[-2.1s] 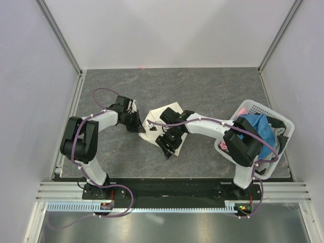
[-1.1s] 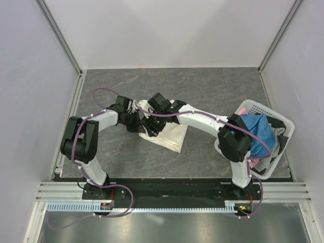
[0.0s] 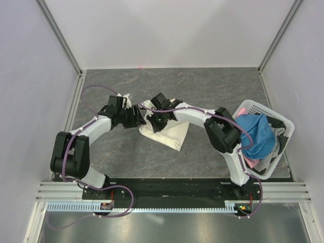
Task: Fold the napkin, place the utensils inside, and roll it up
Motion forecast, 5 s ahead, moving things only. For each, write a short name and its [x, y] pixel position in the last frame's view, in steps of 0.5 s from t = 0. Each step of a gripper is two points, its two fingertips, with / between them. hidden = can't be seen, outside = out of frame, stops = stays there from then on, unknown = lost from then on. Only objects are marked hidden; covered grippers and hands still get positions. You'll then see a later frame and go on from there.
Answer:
white cloth napkin: [166, 125] [166, 125] [166, 125] [166, 127] [165, 128] [164, 128] [163, 129] [163, 131] [163, 132] [162, 132] [159, 130]
robot's left gripper: [138, 125]/[146, 123] [139, 127]/[148, 125] [146, 128]/[146, 128] [145, 131]/[145, 131] [143, 134]/[143, 134] [143, 134]/[143, 134] [135, 133]/[143, 129] [135, 133]/[143, 130] [141, 130]/[146, 128] [144, 130]/[144, 130] [143, 133]/[143, 133]
robot's right gripper: [155, 131]/[155, 131] [154, 132]/[154, 132] [154, 132]/[154, 132] [151, 133]/[156, 124] [150, 147]/[154, 135] [153, 144]/[153, 140] [151, 142]/[151, 141] [151, 145]/[151, 144] [151, 144]/[151, 144] [151, 144]/[151, 144] [150, 139]/[153, 139]

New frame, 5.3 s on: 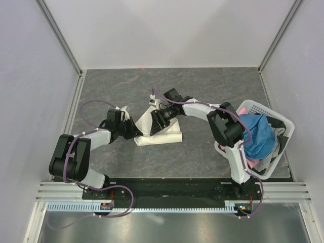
robot's left gripper: [142, 134]/[142, 134] [142, 136]/[142, 136] [137, 132]/[142, 130] [131, 135]/[134, 133] [138, 131]/[138, 131] [140, 131]/[142, 130] [129, 131]/[140, 127] [135, 134]/[144, 131] [139, 134]/[142, 132] stops
robot's right gripper: [151, 135]/[154, 132] [152, 136]/[155, 129] [154, 138]/[155, 137] [154, 138]/[155, 137] [154, 138]/[154, 138] [152, 137]/[152, 137] [153, 137]/[153, 137] [153, 137]/[153, 137] [153, 135]/[153, 135] [154, 127]/[160, 123] [165, 136]/[172, 134]

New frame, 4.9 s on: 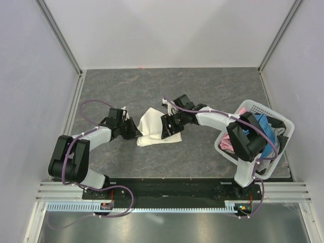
white cloth napkin: [158, 130] [157, 130] [157, 130] [157, 130] [158, 129] [162, 136] [165, 139] stops
robot's left gripper: [140, 136]/[142, 135] [140, 136]/[141, 135] [139, 137]/[141, 136] [139, 137]/[141, 136] [135, 134]/[144, 131] [128, 134]/[138, 131] [138, 135]/[146, 134] [143, 137]/[146, 137] stops
robot's right gripper: [162, 137]/[169, 135] [166, 135]/[172, 133] [155, 147]/[159, 136] [153, 145]/[155, 133] [152, 141]/[152, 139] [156, 146]/[157, 144] [155, 146]/[155, 146] [154, 146]/[155, 146] [153, 143]/[157, 143] [162, 148]/[169, 137] [167, 155]/[173, 144]

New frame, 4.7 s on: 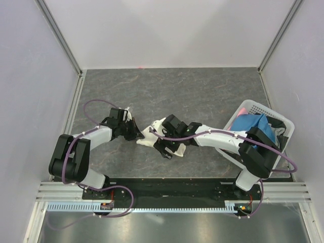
robot's left gripper: [144, 137]/[144, 137] [144, 137]/[144, 137] [140, 135]/[145, 133] [133, 125]/[141, 122] [145, 131]/[151, 128] [148, 131]/[153, 127] [150, 131]/[154, 128] [150, 127]/[156, 124] [140, 117]/[147, 113] [138, 122]/[145, 118] [136, 126]/[143, 122]
robot's right gripper: [163, 155]/[169, 144] [170, 155]/[173, 147] [168, 155]/[170, 153] [168, 153]/[169, 153] [169, 153]/[170, 152] [167, 152]/[171, 149] [172, 144]/[180, 138] [163, 139]/[172, 127] [160, 147]/[167, 134] [159, 146]/[165, 135] [160, 139]/[161, 136]

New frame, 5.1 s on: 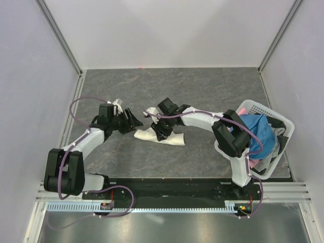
white cloth napkin: [160, 137] [160, 141] [160, 143] [160, 143] [160, 145] [160, 146] [160, 145] [161, 144] [163, 145] [165, 145] [167, 144]
robot's left gripper: [135, 128]/[142, 124] [133, 137]/[140, 133] [135, 136]/[141, 133] [141, 135]/[141, 135] [142, 134]/[142, 134] [141, 136]/[141, 136] [137, 137]/[144, 133] [135, 132]/[142, 128] [138, 134]/[144, 131] [146, 132]/[147, 132] [148, 133]/[148, 133]
robot's right gripper: [158, 140]/[160, 138] [158, 143]/[159, 143] [158, 143]/[159, 143] [157, 142]/[159, 143] [156, 138]/[163, 130] [155, 151]/[161, 138] [157, 147]/[158, 145] [156, 147]/[157, 147] [157, 149]/[158, 149] [158, 148]/[159, 149] [159, 141]/[164, 140]

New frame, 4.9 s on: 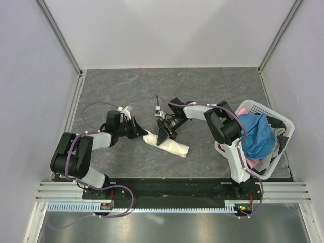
white cloth napkin: [167, 145] [168, 143] [168, 144] [167, 145] [166, 147] [166, 147] [167, 145] [168, 144] [170, 141] [175, 136] [181, 128]
robot's left gripper: [148, 133]/[148, 133] [148, 133]/[148, 133] [148, 133]/[148, 133] [143, 135]/[149, 131] [138, 132]/[146, 128] [144, 136]/[149, 134] [147, 136]/[147, 136] [148, 135]/[148, 135] [148, 135]/[148, 135] [139, 128]/[147, 122] [128, 116]/[139, 111]
robot's right gripper: [158, 144]/[162, 145] [160, 136]/[168, 128] [160, 148]/[165, 135] [161, 146]/[163, 141] [160, 147]/[161, 147] [161, 148]/[162, 148] [159, 144]/[164, 143] [159, 152]/[165, 139] [161, 150]/[166, 139] [167, 139]/[172, 135] [174, 123]/[183, 119]

